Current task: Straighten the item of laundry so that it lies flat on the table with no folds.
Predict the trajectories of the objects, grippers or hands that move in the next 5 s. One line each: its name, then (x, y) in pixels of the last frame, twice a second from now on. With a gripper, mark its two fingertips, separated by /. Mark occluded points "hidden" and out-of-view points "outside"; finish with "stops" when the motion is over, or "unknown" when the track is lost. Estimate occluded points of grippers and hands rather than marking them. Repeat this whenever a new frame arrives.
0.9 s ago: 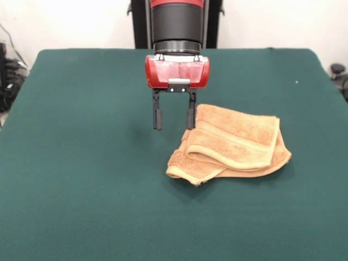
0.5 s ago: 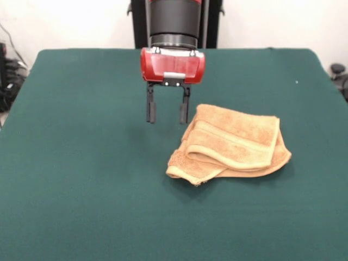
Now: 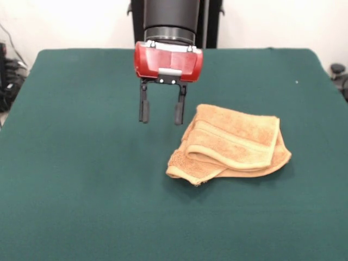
gripper: (177, 122)/(152, 121) (167, 129)/(141, 127) (166, 145)/(140, 144) (183, 162)/(157, 161) (204, 167)/(180, 167) (214, 169)/(190, 170) (216, 173)/(193, 174) (227, 176)/(203, 178) (235, 179)/(211, 180) (234, 180)/(210, 181) (231, 177)/(207, 177)

